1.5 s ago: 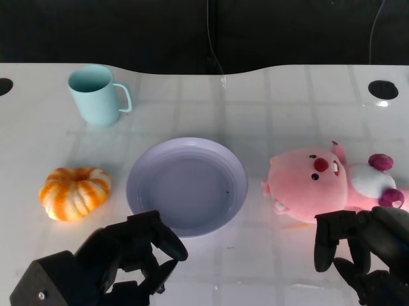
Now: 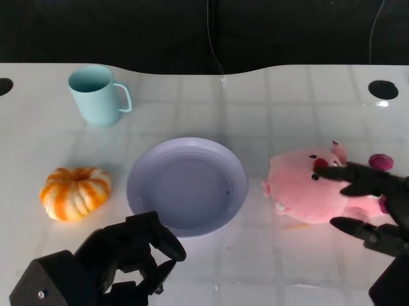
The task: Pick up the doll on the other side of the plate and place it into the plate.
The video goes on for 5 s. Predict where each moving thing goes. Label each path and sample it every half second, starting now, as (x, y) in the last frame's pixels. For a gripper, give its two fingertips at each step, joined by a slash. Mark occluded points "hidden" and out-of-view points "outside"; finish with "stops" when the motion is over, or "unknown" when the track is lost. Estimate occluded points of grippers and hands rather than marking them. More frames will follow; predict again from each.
pink plush doll: (332, 184) (333, 184) (333, 183) (331, 178) (327, 169) (322, 153) (288, 123) (223, 129) (176, 153) (182, 166) (192, 170)
left gripper: (176, 261)/(184, 258) (175, 261)/(184, 258) (175, 262)/(183, 259) (175, 262)/(183, 259) (176, 262)/(184, 260) (177, 262)/(185, 259) (177, 261)/(185, 258) (180, 265)/(188, 262) (183, 272)/(192, 270) stops
right gripper: (330, 221)/(316, 170) (341, 217)/(330, 167) (351, 214)/(344, 164) (353, 204)/(347, 157) (350, 190)/(343, 148) (347, 169)/(338, 131) (319, 135)/(306, 95) (255, 130)/(239, 96) (201, 148)/(188, 119) (196, 165)/(179, 118) (211, 176)/(186, 115)

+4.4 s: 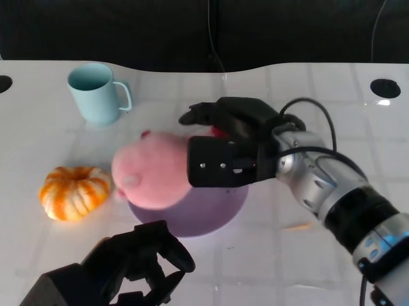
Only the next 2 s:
pink plush doll: (179, 165) (192, 170) stops
left gripper: (184, 272)/(193, 269) (185, 272)/(194, 268) (186, 269)/(195, 265) (185, 266)/(194, 263) (182, 264)/(190, 261)
right gripper: (195, 164)/(180, 121) (201, 170)/(175, 104) (253, 201)/(228, 159) (296, 227)/(273, 207) (327, 246)/(307, 248)

